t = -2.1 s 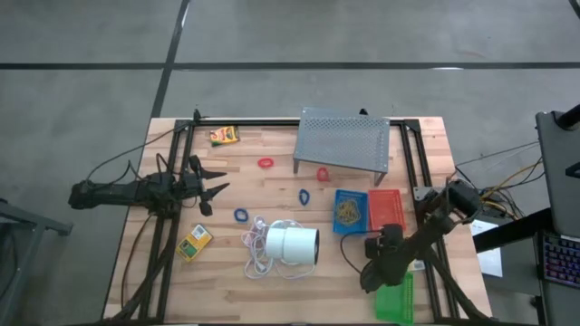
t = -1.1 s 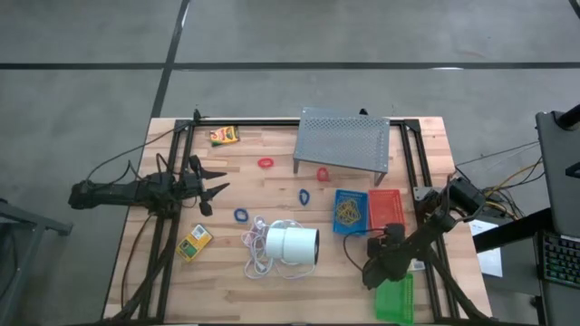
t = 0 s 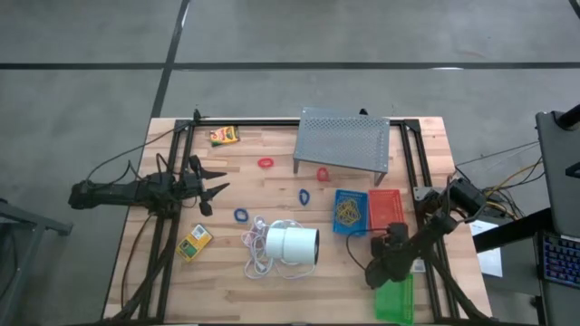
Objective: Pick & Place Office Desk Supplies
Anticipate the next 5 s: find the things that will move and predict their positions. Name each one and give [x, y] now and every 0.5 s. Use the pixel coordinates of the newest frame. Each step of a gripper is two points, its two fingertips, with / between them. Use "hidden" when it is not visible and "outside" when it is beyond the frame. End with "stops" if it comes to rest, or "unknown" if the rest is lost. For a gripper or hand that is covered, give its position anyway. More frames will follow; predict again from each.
yellow crayon box: [409, 260] [409, 261] [409, 261] hidden hidden hidden hidden hidden [391, 252] stops
robot's right gripper: [400, 242]/[412, 243] [401, 243]/[412, 244] [402, 245]/[406, 245] [401, 247]/[402, 247] [388, 244]/[390, 244] [370, 243]/[372, 242] [360, 243]/[362, 242] [364, 245]/[366, 245] [364, 245]/[368, 245] [364, 245]/[371, 244] [367, 244]/[373, 242]

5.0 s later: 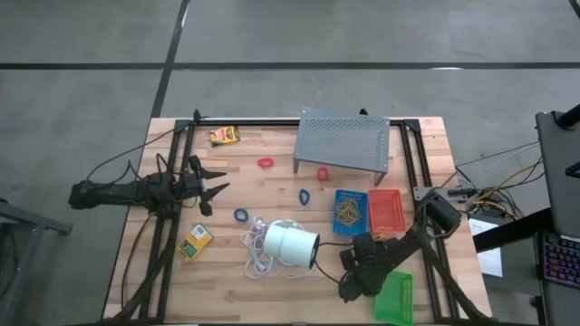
yellow crayon box: [387, 251] [385, 251] [384, 251] [377, 253] [366, 258] [360, 260] stops
robot's right gripper: [367, 244]/[373, 242] [368, 244]/[372, 243] [370, 244]/[370, 244] [361, 248]/[361, 248] [345, 260]/[345, 260] [344, 258]/[344, 258] [342, 257]/[346, 253] [338, 257]/[343, 253] [340, 256]/[344, 252] stops

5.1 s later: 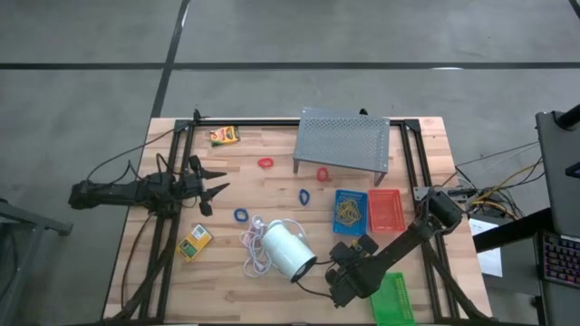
yellow crayon box: [360, 256] [362, 255] hidden hidden hidden [366, 242] [367, 241] [369, 239] [378, 231] [390, 219] [400, 206]
robot's right gripper: [344, 254]/[344, 254] [344, 252]/[344, 252] [346, 248]/[346, 248] [349, 242]/[349, 242] [353, 239]/[353, 239] [355, 238]/[355, 238] [360, 237]/[360, 237] [362, 238]/[362, 238] [379, 229]/[379, 229] [388, 220]/[388, 220] [397, 208]/[397, 208]

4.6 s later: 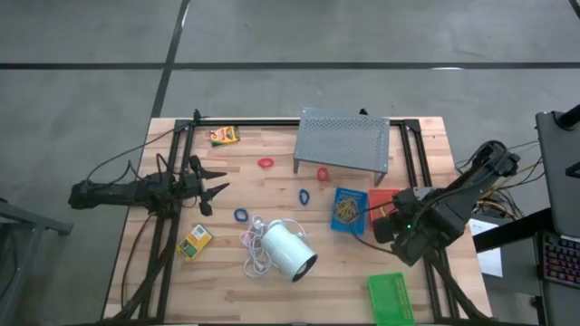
yellow crayon box: [392, 216] [401, 204] [404, 200] [400, 206] [399, 210] [398, 211] [398, 212] [400, 213] [399, 214] [395, 217] [393, 217]
red plastic basket: [386, 211] [386, 211] [386, 211] [386, 211] [386, 211] [386, 211] [386, 211] [389, 215] [391, 217] [397, 218] [397, 218]
robot's right gripper: [390, 218]/[390, 218] [399, 206]/[399, 206] [402, 202]/[402, 202] [400, 206]/[400, 206] [398, 208]/[398, 208] [398, 204]/[398, 204] [393, 208]/[393, 208] [403, 212]/[403, 212] [400, 210]/[400, 210] [390, 212]/[390, 212] [385, 211]/[385, 211]

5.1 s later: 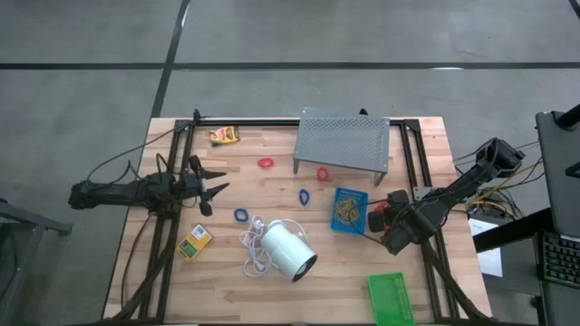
robot's right gripper: [385, 212]/[385, 212] [384, 211]/[385, 211] [382, 211]/[387, 210] [383, 208]/[388, 206] [362, 193]/[366, 189] [357, 187]/[361, 182] [337, 184]/[338, 178] [336, 173]/[337, 168] stops

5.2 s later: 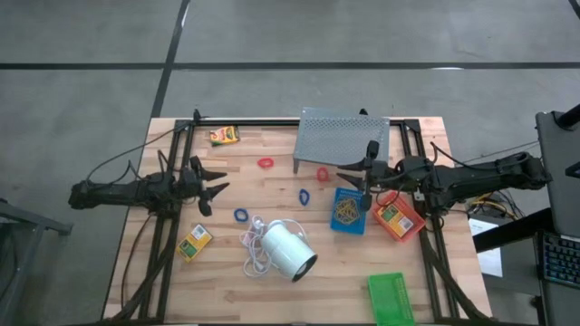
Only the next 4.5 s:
robot's left gripper: [227, 175]/[230, 184] [227, 171]/[230, 179] [223, 171]/[228, 178] [207, 208]/[215, 214] [195, 245]/[202, 252] [188, 254]/[195, 263] [188, 251]/[193, 260] [186, 255]/[190, 264] stops

